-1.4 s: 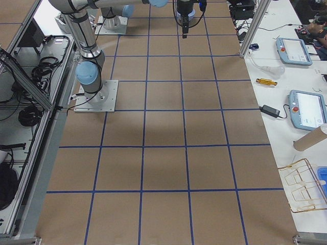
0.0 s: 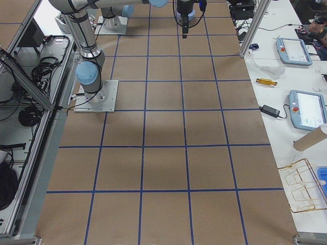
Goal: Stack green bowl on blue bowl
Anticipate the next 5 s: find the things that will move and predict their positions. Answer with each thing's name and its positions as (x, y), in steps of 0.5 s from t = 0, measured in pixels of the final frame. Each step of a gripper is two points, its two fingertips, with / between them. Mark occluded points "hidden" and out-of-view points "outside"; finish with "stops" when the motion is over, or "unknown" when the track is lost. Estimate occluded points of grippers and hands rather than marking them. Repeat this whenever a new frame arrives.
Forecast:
green bowl: hidden hidden hidden hidden hidden hidden (189, 7) (187, 10) (186, 13) stops
robot's left gripper: outside outside outside outside outside (183, 3)/(182, 3) (180, 7)/(179, 7) (178, 8)/(177, 8) (179, 9)/(176, 9) (183, 5)/(174, 5) outside

